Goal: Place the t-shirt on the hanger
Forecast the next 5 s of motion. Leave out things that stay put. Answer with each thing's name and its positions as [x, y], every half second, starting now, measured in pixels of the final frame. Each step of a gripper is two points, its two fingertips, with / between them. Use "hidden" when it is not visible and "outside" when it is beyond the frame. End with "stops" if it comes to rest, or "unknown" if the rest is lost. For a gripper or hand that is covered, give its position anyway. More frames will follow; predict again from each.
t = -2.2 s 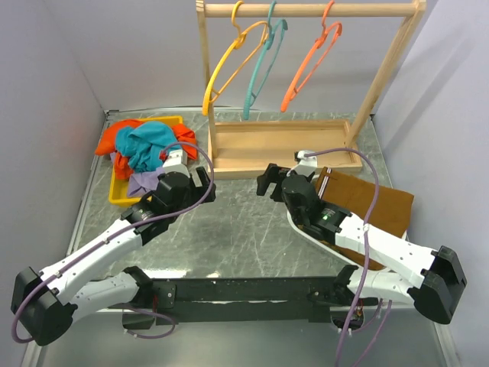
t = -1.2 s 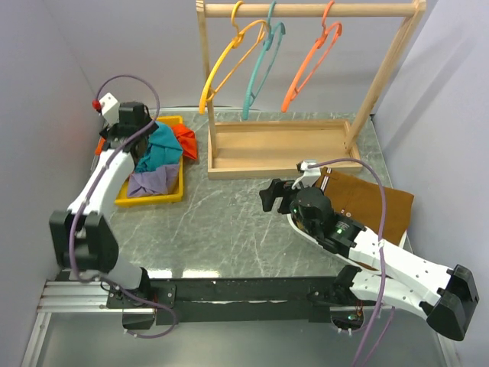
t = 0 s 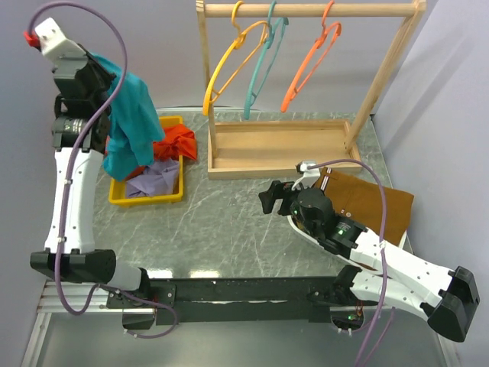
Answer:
teal t-shirt: [128, 119] [123, 105] [171, 172] [212, 227] [214, 229] [216, 231] [216, 231] [216, 223] [216, 199] [216, 187] [218, 194]
robot's left gripper: [93, 61]/[93, 61] [86, 45]/[86, 45] [143, 112]/[143, 112] [242, 219]/[257, 223] [180, 190]/[193, 184] [171, 195]/[184, 190] [181, 193]/[186, 191] [183, 196]/[183, 196] [172, 165]/[172, 165] [142, 99]/[142, 99] [147, 111]/[147, 111]
robot's right gripper: [261, 193]/[285, 190] [259, 188]/[284, 185] [258, 189]/[282, 184] [266, 188]/[290, 186] [242, 201]/[264, 196] [207, 198]/[228, 191] [210, 205]/[230, 199] [232, 204]/[232, 204] [251, 183]/[251, 183] [260, 129]/[260, 129] [244, 124]/[244, 124]

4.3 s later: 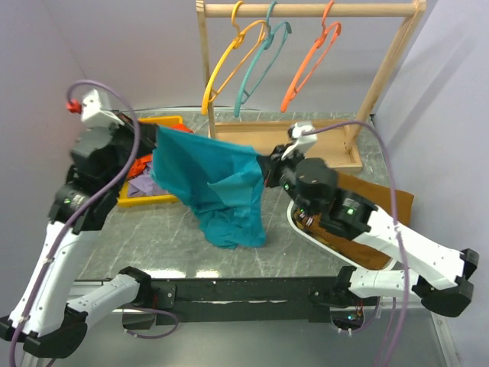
teal t-shirt: [215, 184] [217, 192] [219, 199] [221, 206] [224, 213] [226, 220] [227, 226] stops
yellow hanger: [232, 56] [232, 56] [232, 56] [232, 56] [232, 56] [232, 56] [231, 56] [230, 55] [228, 52] [225, 51] [221, 52]
robot's left gripper: [155, 124]/[155, 124] [132, 79]/[132, 79] [182, 194]/[182, 194] [173, 197]/[186, 191] [153, 144]/[175, 138] [188, 56]/[207, 59] [212, 64]/[228, 69] [222, 69]/[226, 71] [222, 64]/[224, 65] [217, 62]/[219, 63] [213, 66]/[215, 67]
robot's right gripper: [259, 156]/[259, 156] [257, 91]/[257, 91] [246, 223]/[247, 223] [247, 238]/[260, 230] [253, 216]/[276, 212] stops

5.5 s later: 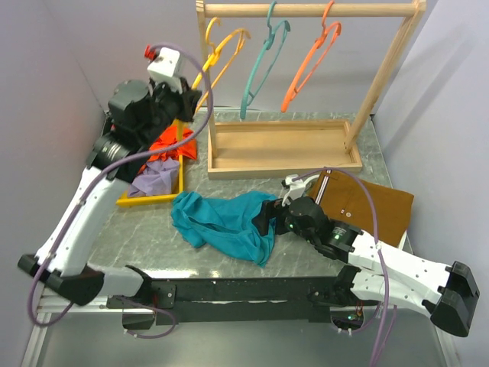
teal t-shirt: [227, 226] [227, 226] [226, 224] [223, 219] [222, 213] [223, 213] [225, 213] stops
yellow hanger: [210, 74] [191, 149] [184, 185] [177, 182] [174, 170] [184, 178] [194, 196] [203, 217] [205, 224] [208, 229] [209, 231]
robot's left gripper: [198, 91]/[200, 91] [171, 170]/[173, 171] [171, 198]/[173, 199] [168, 194]/[171, 195] [158, 180]/[161, 181] [171, 189]/[173, 190] [171, 209]/[173, 212] [179, 227]/[180, 230] [184, 231]/[185, 234] [187, 234]/[188, 236] [189, 237]/[189, 239]
robot's right gripper: [253, 219]/[275, 213] [257, 224]/[276, 220] [248, 259]/[265, 251] [267, 237]/[267, 237] [254, 182]/[254, 182] [263, 214]/[278, 214] [256, 201]/[272, 202] [267, 222]/[270, 222] [260, 229]/[272, 229] [262, 223]/[275, 225] [261, 224]/[270, 225]

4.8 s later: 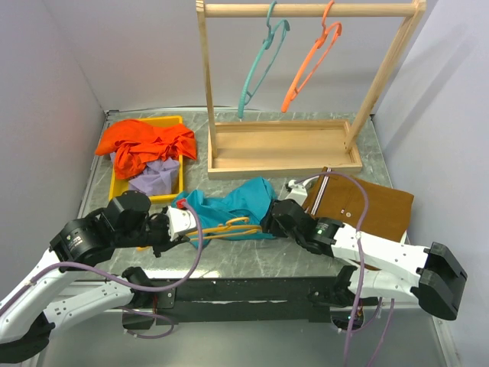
teal t-shirt: [228, 213] [228, 213] [228, 213] [228, 213] [230, 212] [231, 208] [231, 201] [232, 194] [231, 198] [236, 200] [239, 201]
yellow hanger: [209, 232] [209, 228] [211, 223] [213, 222] [215, 215] [209, 197] [203, 184] [200, 182] [205, 191] [213, 192] [218, 192]
robot's left gripper: [189, 236]/[190, 239] [187, 232]/[188, 235] [191, 226]/[192, 229] [193, 226]/[193, 229] [196, 223]/[196, 226] [189, 212]/[190, 214] [179, 200]/[181, 202] [183, 200]/[185, 201] [189, 209]/[191, 211] [194, 209]/[196, 210] [200, 209]/[202, 211]
robot's right gripper: [262, 221]/[273, 223] [261, 228]/[267, 229] [263, 228]/[265, 228] [267, 223]/[267, 223] [261, 203]/[261, 203] [236, 160]/[236, 160] [199, 153]/[199, 153] [195, 172]/[195, 172] [208, 199]/[230, 186] [267, 188]/[286, 191] [268, 163]/[282, 169]

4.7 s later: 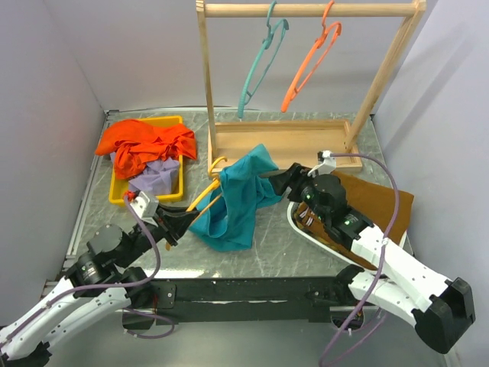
yellow hanger: [215, 192] [219, 192] [222, 193] [233, 190] [248, 201] [250, 202] [252, 203] [254, 208] [256, 209] [259, 209] [264, 209]
robot's left gripper: [197, 209]/[199, 210] [200, 209]/[202, 211] [203, 209]/[204, 211] [214, 205]/[215, 207] [233, 217]/[234, 218] [234, 218]/[236, 220] [236, 219]/[237, 221] [241, 220]/[242, 222] [245, 220]/[246, 222] [245, 221]/[248, 226] [226, 203]/[246, 215]
robot's right gripper: [270, 177]/[287, 181] [268, 165]/[280, 172] [275, 171]/[275, 171] [293, 139]/[293, 139] [290, 153]/[292, 154] [295, 157]/[312, 172] [283, 169]/[295, 187] [277, 181]/[281, 186] [276, 187]/[283, 195] [272, 184]/[273, 185] [275, 185]/[277, 186]

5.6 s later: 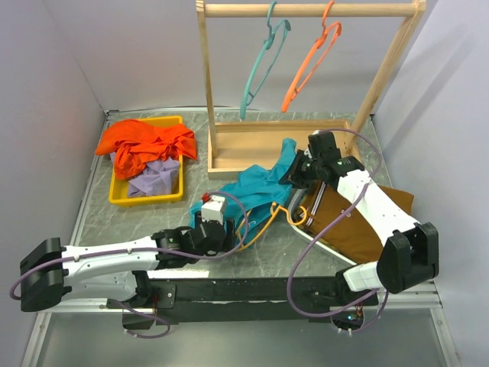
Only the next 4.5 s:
yellow hanger: [268, 209] [270, 212] [270, 212] [270, 210] [269, 205] [267, 201] [263, 198] [258, 196] [255, 199] [249, 196]
robot's left gripper: [216, 231]/[234, 235] [222, 226]/[237, 228] [226, 227]/[238, 230] [228, 227]/[228, 227] [217, 232]/[217, 232] [215, 229]/[215, 229] [227, 218]/[227, 218] [248, 205]/[248, 205] [230, 189]/[230, 190] [238, 194]/[238, 194]
robot's right gripper: [280, 182]/[282, 183] [284, 184]/[285, 185] [284, 184]/[286, 185] [287, 185]/[288, 186] [290, 180]/[291, 182] [296, 179]/[298, 181] [300, 176]/[301, 178] [282, 171]/[283, 173] [280, 177]/[282, 178] [271, 169]/[272, 171]

